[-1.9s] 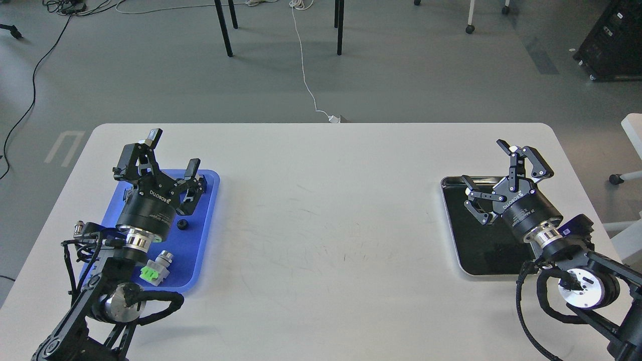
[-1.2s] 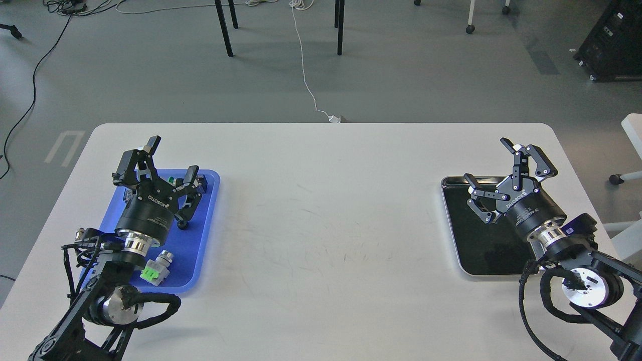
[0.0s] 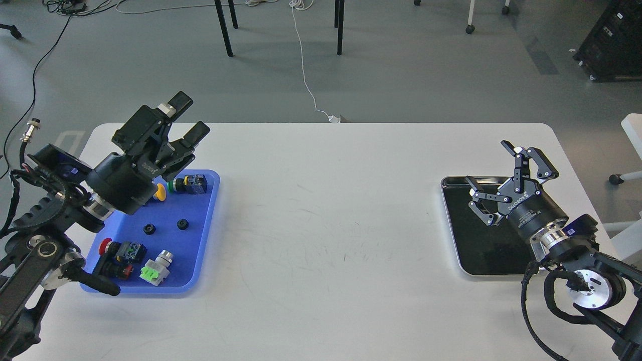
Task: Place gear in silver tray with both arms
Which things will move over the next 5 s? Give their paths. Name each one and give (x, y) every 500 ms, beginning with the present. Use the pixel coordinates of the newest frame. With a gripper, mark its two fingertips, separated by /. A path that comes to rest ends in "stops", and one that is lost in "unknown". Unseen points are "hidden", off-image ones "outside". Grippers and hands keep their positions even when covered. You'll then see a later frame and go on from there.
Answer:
robot's left gripper: (188, 99)/(205, 126) (188, 213)/(161, 194) (161, 223)/(134, 205) (161, 226)/(137, 209) (165, 232)/(149, 220) (163, 233)/(151, 224) (160, 229)/(154, 225) (189, 190)/(184, 185) (253, 184)/(249, 178) (338, 201)/(335, 193) (375, 226)/(372, 218)

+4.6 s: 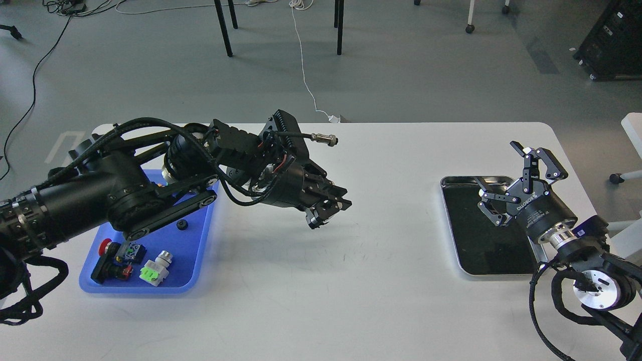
robot's left gripper: (348, 205)/(345, 197) (379, 227)/(376, 219) (356, 226)/(352, 219) (353, 234)/(349, 226) (358, 246)/(343, 217) (410, 218)/(383, 197) (247, 97)/(260, 130) (179, 100)/(210, 132) stops
robot's right gripper: (512, 143)/(479, 175) (514, 144)/(480, 176) (518, 143)/(484, 175) (517, 143)/(484, 176) (518, 144)/(485, 176) (524, 142)/(490, 175) (494, 137)/(476, 173) (399, 189)/(422, 188) (355, 228)/(370, 197) (346, 253)/(356, 222) (341, 250)/(347, 228)

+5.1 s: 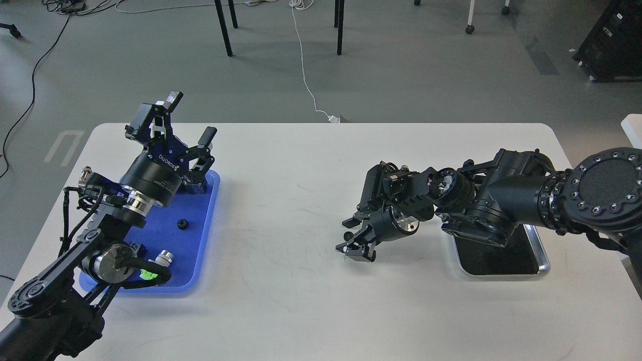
small black gear: (348, 237) (348, 237) hidden hidden hidden hidden hidden (475, 200) stops
robot's left gripper: (177, 95)/(211, 128) (179, 96)/(212, 128) (180, 97)/(214, 129) (185, 96)/(218, 128) (188, 96)/(220, 129) (190, 97)/(223, 130) (190, 99)/(222, 132) (189, 102)/(222, 134) stops
robot's right gripper: (342, 250)/(347, 229) (347, 243)/(348, 237) (359, 220)/(360, 214) (469, 192)/(472, 186) (487, 196)/(490, 190) (479, 215)/(492, 191) (464, 193)/(487, 167) (434, 82)/(450, 104) (462, 50)/(445, 89) (476, 64)/(448, 101) (464, 79)/(436, 114)

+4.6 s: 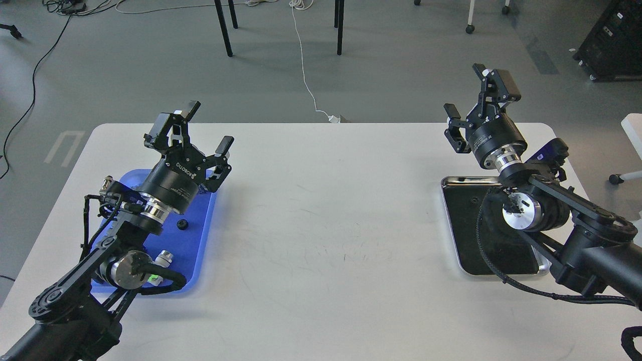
small black gear: (183, 224) (183, 224) (183, 224) (183, 224) (183, 224) (183, 224) (183, 224) (183, 224) (182, 223) (183, 219) (198, 197)
robot's left gripper: (195, 105)/(228, 137) (193, 104)/(226, 136) (191, 108)/(223, 139) (176, 113)/(179, 139) (142, 216)/(111, 195) (174, 222)/(154, 204) (186, 229)/(168, 213) (188, 231)/(171, 216) (186, 227)/(176, 219) (184, 226)/(177, 221) (197, 195)/(190, 188)
robot's right gripper: (474, 67)/(446, 103) (463, 82)/(436, 117) (459, 87)/(430, 122) (453, 88)/(425, 123) (452, 92)/(425, 127) (454, 92)/(426, 127) (458, 93)/(430, 127) stops

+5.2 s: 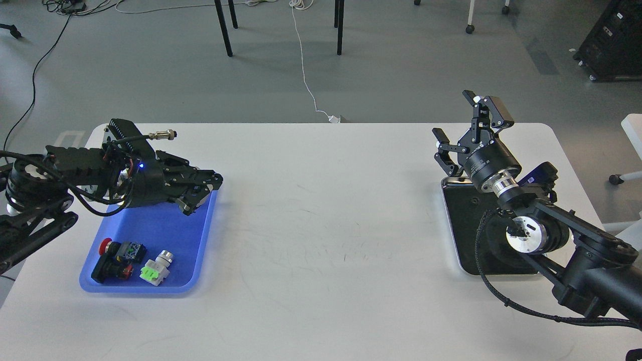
small black gear: (218, 179) (325, 223) (347, 233) (364, 242) (364, 244) (364, 244) (364, 244) (364, 244) hidden (364, 244) (364, 244)
robot's left gripper: (229, 184)/(223, 176) (321, 226)/(317, 216) (365, 251)/(361, 240) (366, 248)/(360, 236) (375, 250)/(359, 217) (321, 117)/(312, 141) (200, 110)/(227, 141) (177, 98)/(211, 129) stops
robot's right gripper: (464, 88)/(435, 123) (444, 42)/(419, 83) (438, 46)/(414, 86) (442, 49)/(418, 89) (448, 56)/(424, 95) (481, 101)/(458, 137) (410, 139)/(417, 164) (339, 231)/(359, 205) (349, 252)/(359, 221) (358, 259)/(366, 234) (363, 254)/(367, 239)

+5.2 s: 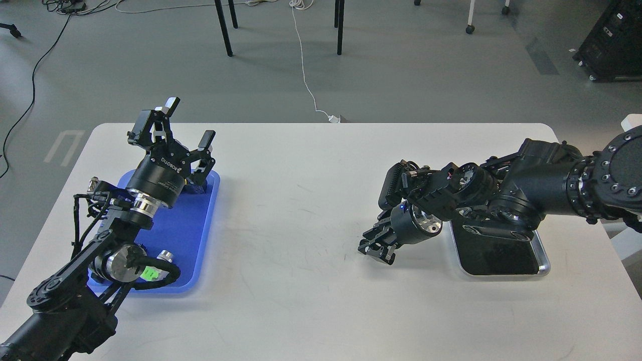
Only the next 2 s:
small black gear: (364, 244) (386, 210) (427, 183) hidden hidden
robot's right gripper: (365, 249)/(367, 243) (366, 238)/(367, 235) (449, 187)/(451, 184) (493, 231)/(497, 227) (486, 251)/(505, 233)

